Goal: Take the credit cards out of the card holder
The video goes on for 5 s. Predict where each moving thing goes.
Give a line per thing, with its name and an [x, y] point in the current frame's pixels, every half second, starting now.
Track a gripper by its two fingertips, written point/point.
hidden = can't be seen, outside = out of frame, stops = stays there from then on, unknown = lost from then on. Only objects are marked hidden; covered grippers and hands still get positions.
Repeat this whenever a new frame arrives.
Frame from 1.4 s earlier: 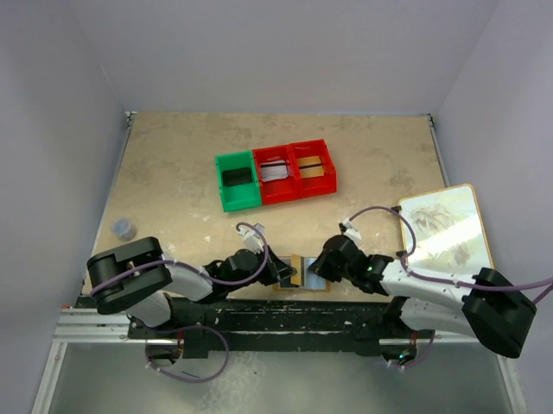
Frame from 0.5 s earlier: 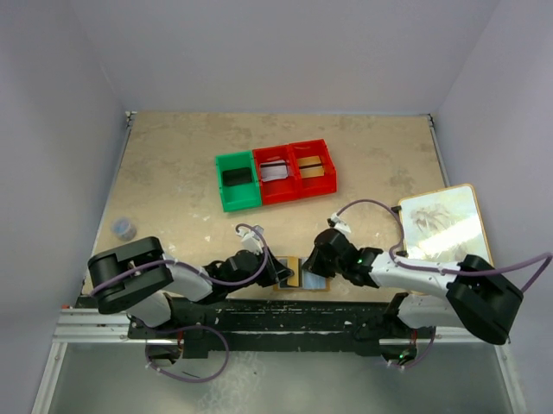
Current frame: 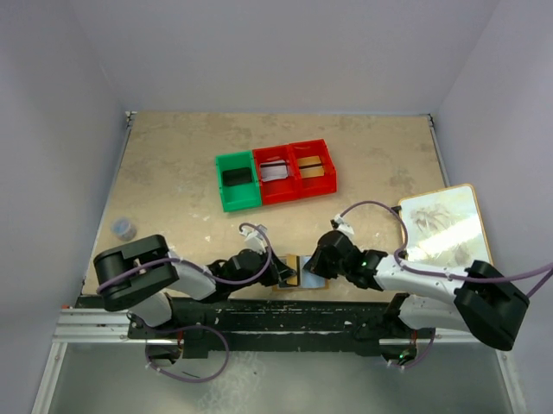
left gripper: [296, 273]/[294, 275] [289, 272]/[288, 275] [283, 272]/[282, 274] [282, 271]/[280, 274] [282, 272]/[280, 274] [282, 273]/[280, 275] [285, 273]/[283, 275] [286, 273]/[284, 275] [285, 274]/[284, 276] [288, 274]/[286, 277] [290, 276]/[288, 278]
right gripper: [304, 267]/[307, 270] [300, 265]/[303, 269] [296, 264]/[299, 268] [292, 267]/[295, 271] stops

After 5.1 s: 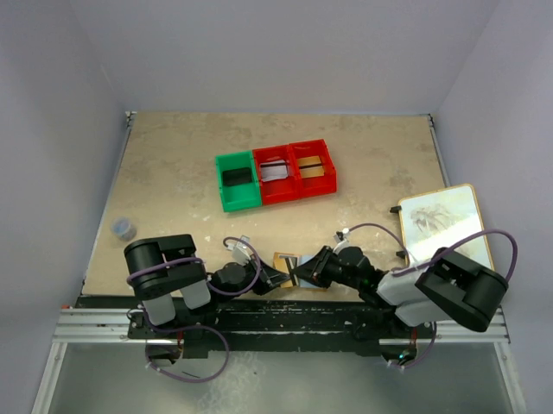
gold card with black stripe: [285, 272] [287, 272] [288, 272] [292, 272] [294, 272] [296, 270] [303, 246] [310, 192] [310, 168] stops
left gripper: [290, 276]/[289, 279] [292, 276]/[290, 279] [293, 276]/[291, 279] [296, 276]/[294, 279] [299, 275]/[297, 279] [301, 274]/[300, 277] [288, 262]/[284, 267] [262, 252]/[264, 256] [245, 249]/[252, 253] [238, 246]/[247, 251] [233, 243]/[242, 249]
right gripper: [292, 270]/[295, 273] [294, 264]/[297, 268] [295, 258]/[299, 263] [290, 261]/[294, 265] [291, 260]/[294, 263] [294, 257]/[297, 260] [304, 235]/[306, 238] [310, 188]/[313, 192] [307, 164]/[310, 167] stops

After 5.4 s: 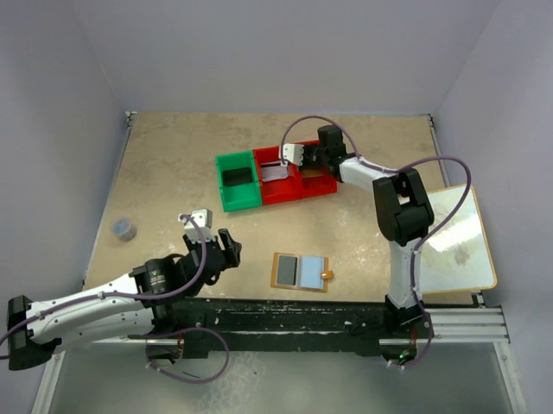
left gripper: [232, 241]/[240, 247] [232, 241]/[241, 247] [233, 241]/[242, 247] [234, 242]/[243, 248] [238, 244]/[247, 249] [239, 245]/[247, 250] [240, 246]/[248, 250] [257, 252]/[262, 256] [275, 261]/[279, 266] [278, 266]/[281, 271] [277, 268]/[279, 273]
right gripper: [303, 166]/[307, 168] [302, 167]/[306, 170] [301, 169]/[306, 173] [301, 162]/[310, 169] [320, 154]/[328, 170] [323, 199]/[336, 215] [313, 237]/[327, 247] [302, 255]/[314, 263] [297, 264]/[304, 271] [294, 265]/[300, 271] [292, 264]/[298, 270]

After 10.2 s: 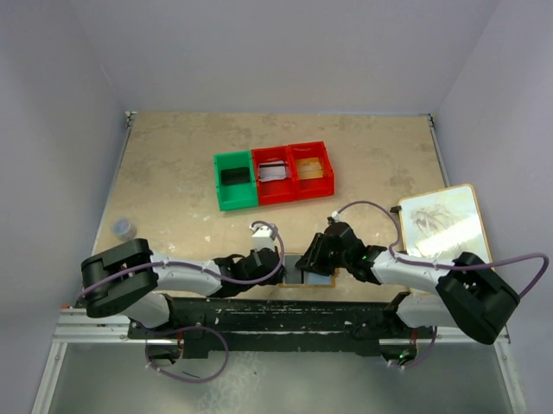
right gripper: [296, 264]/[302, 269] [297, 264]/[302, 270] [299, 272]/[303, 276] [299, 270]/[303, 274] [299, 267]/[302, 271] [298, 265]/[300, 268] [297, 264]/[300, 268] [297, 261]/[300, 264] [303, 261]/[306, 265] stops

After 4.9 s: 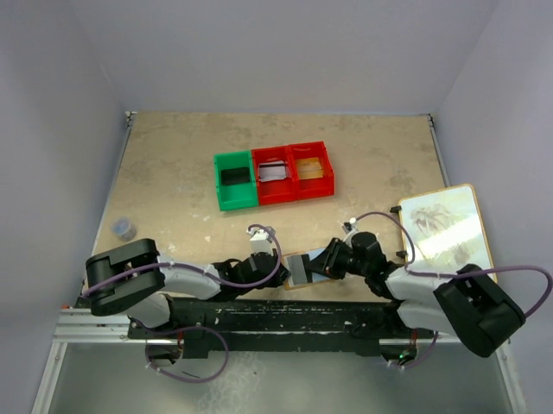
tan card holder: [310, 267] [310, 266] [316, 268] [319, 270] [320, 271] [320, 272] [320, 271] [321, 270] stops
dark grey card: [300, 268] [298, 268] [305, 269] [308, 270] [308, 271] [307, 271] [306, 271] [310, 268] [309, 268] [315, 265] [320, 262]
left gripper: [288, 271]/[289, 276] [287, 271]/[289, 276] [293, 264]/[295, 269] [298, 263]/[299, 268] [302, 267]/[303, 272] stops
right gripper: [306, 264]/[309, 269] [304, 265]/[307, 268] [312, 265]/[314, 269] [315, 267]/[317, 270] [315, 269]/[317, 272] [313, 269]/[315, 272] [313, 269]/[314, 273] [316, 266]/[318, 269] [314, 264]/[316, 268] [320, 261]/[322, 264] [326, 257]/[328, 261]

